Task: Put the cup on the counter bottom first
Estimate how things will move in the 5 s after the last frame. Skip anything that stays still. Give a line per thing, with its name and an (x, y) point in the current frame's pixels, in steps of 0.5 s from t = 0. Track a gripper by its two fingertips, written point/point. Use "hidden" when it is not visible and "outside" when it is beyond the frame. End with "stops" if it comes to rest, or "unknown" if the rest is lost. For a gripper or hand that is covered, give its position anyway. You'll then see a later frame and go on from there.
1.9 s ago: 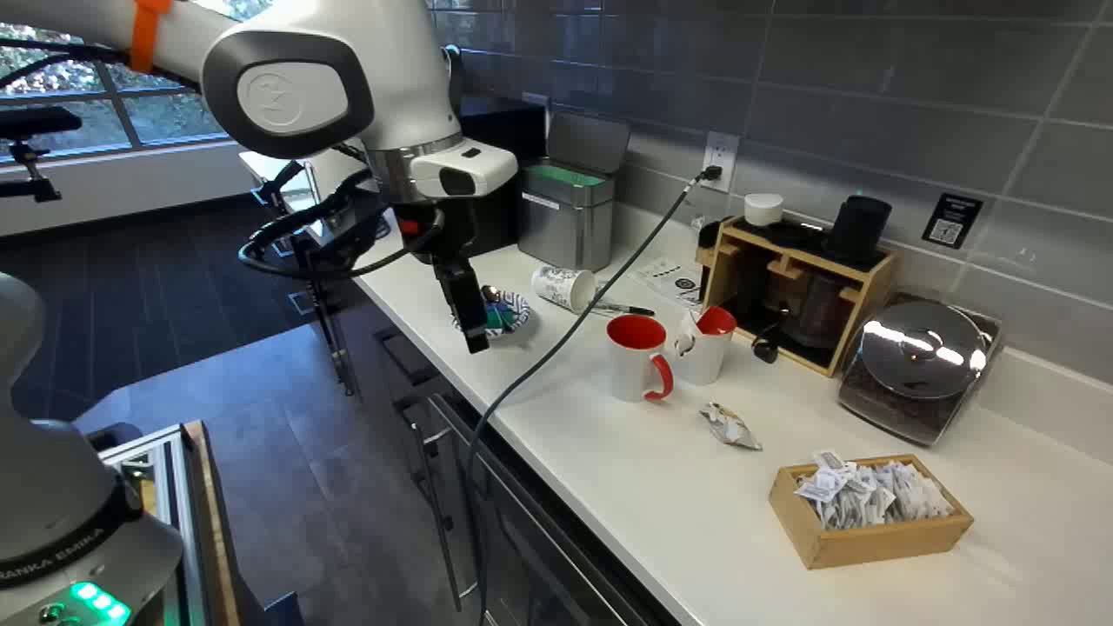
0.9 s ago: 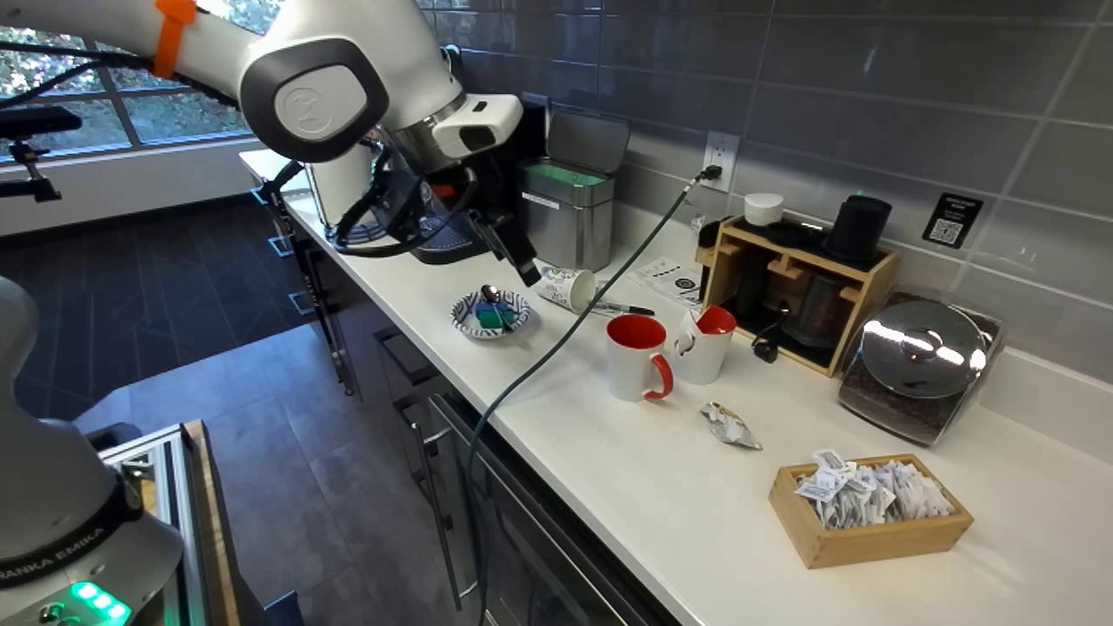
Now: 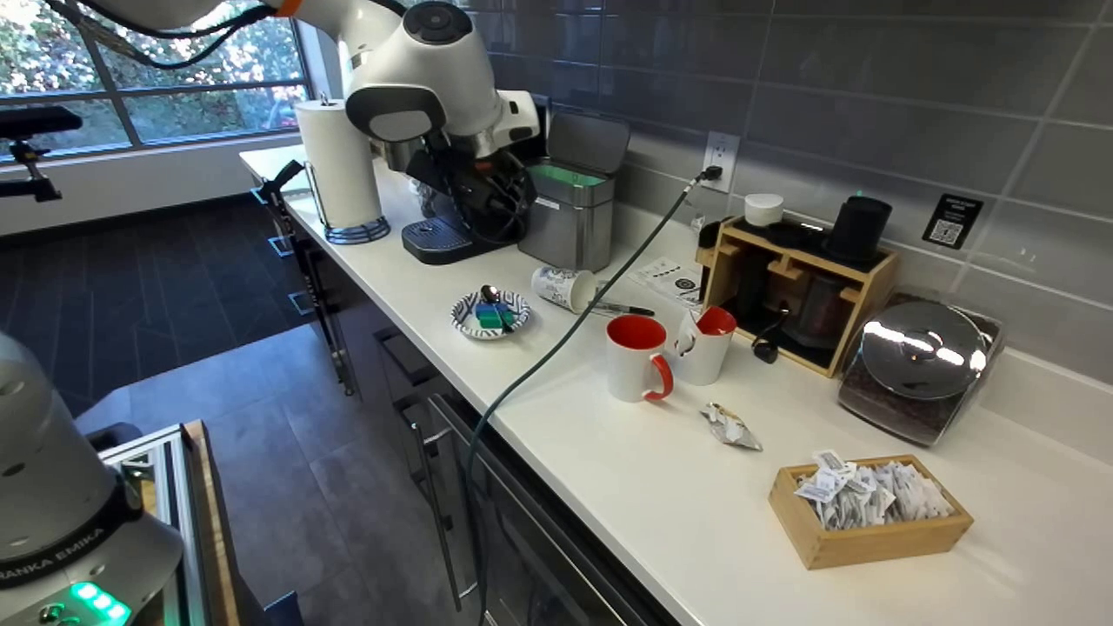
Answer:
gripper: (521, 210)/(481, 191) (523, 219)/(484, 201) (537, 263)/(499, 244) (573, 285)/(536, 261) (572, 277)/(536, 255) (573, 283)/(539, 258) (567, 278)/(535, 256) (559, 265)/(545, 256) (527, 208)/(527, 207) (510, 208)/(510, 208) (550, 273)/(533, 262)

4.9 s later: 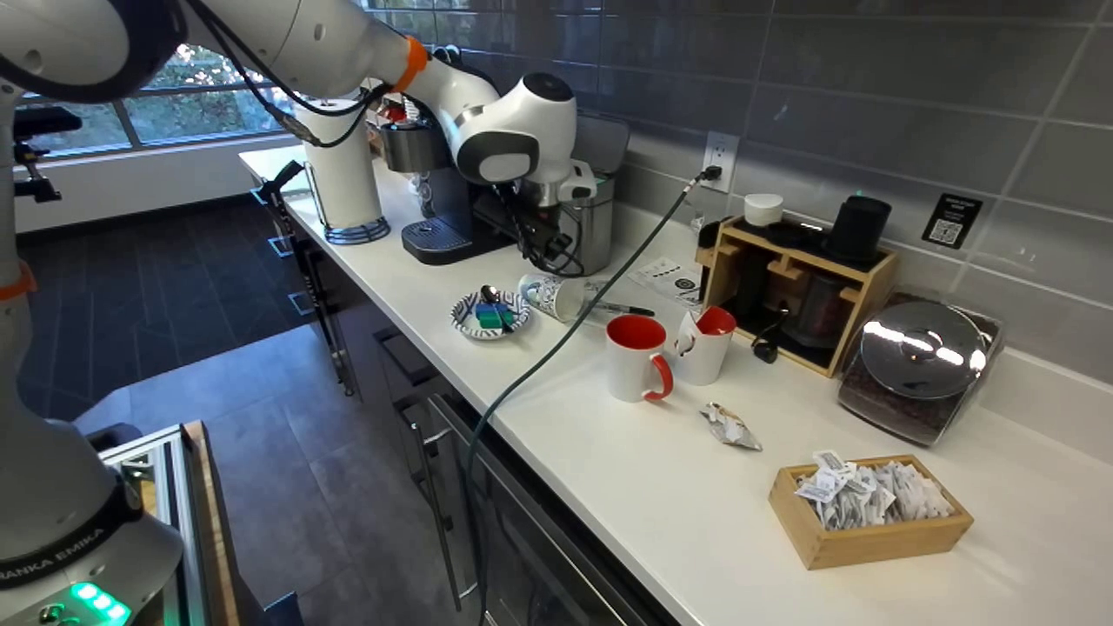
white patterned paper cup: (551, 296) (551, 296) (551, 296) (552, 296) (550, 289) (536, 259) (523, 229) (509, 211) (493, 216) (477, 222) (463, 239)
gripper: (542, 267)/(528, 258) (589, 271)/(559, 242) (564, 264)/(535, 233) (564, 291)/(537, 260) (559, 295)/(538, 269) (549, 277)/(542, 269) (543, 223)/(542, 222) (480, 197)/(479, 197) (463, 211)/(463, 211) (466, 216)/(466, 216) (446, 236)/(446, 236)

